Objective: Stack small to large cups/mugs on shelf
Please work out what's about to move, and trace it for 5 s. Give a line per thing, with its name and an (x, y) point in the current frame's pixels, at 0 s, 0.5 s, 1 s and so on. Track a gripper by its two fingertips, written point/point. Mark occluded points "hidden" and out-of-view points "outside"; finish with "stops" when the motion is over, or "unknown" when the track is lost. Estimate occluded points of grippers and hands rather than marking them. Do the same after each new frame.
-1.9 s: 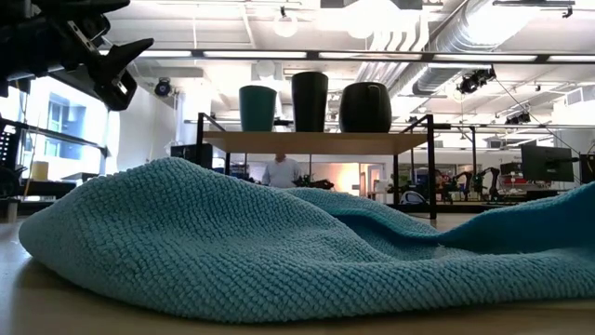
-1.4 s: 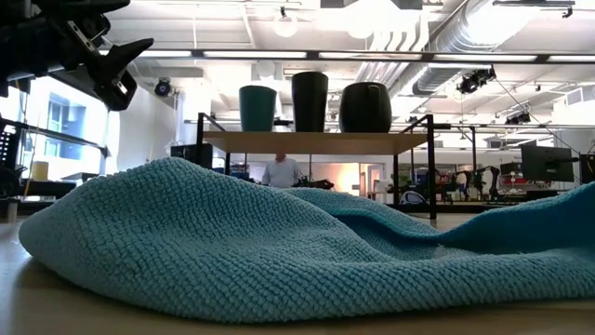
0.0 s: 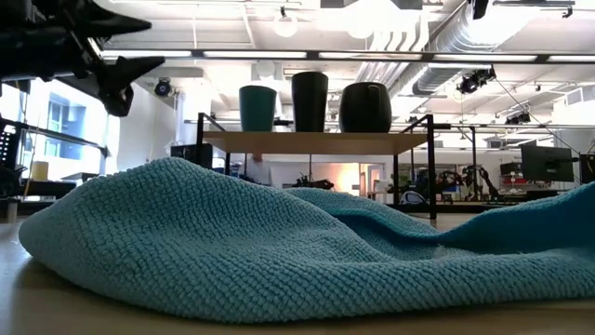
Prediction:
robot's left gripper: (163, 58)/(150, 28) (167, 73)/(161, 47) (168, 73)/(161, 48) (168, 73)/(161, 48) (168, 71)/(161, 47) (168, 71)/(161, 47) (167, 70)/(160, 45) (167, 70)/(160, 45) (167, 64)/(159, 39) (167, 58)/(159, 32) (166, 50)/(156, 23)
robot's right gripper: outside outside outside outside outside outside outside outside outside/(441, 2) outside/(456, 13) (478, 8)/(465, 25)

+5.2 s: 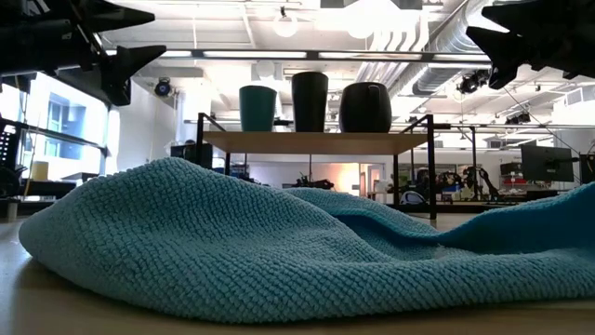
robot's left gripper: (165, 48)/(155, 21) (165, 47)/(154, 19) (163, 44)/(150, 15) (164, 48)/(151, 19) (159, 37)/(141, 13) (154, 38)/(130, 16) (153, 42)/(130, 23) (152, 57)/(127, 40) (152, 44)/(130, 30) (144, 25)/(122, 12) (142, 32)/(119, 19)
robot's right gripper: (480, 13)/(466, 30) (481, 26)/(467, 43) (479, 36)/(466, 53) (477, 62)/(465, 80) (477, 68)/(465, 83) (480, 71)/(466, 79) stops

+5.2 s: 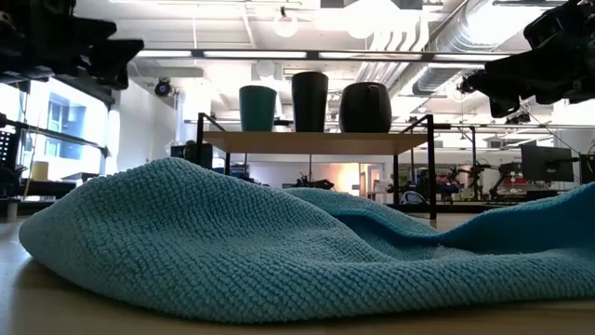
robot's left gripper: (141, 42)/(116, 28) (143, 66)/(118, 54) stops

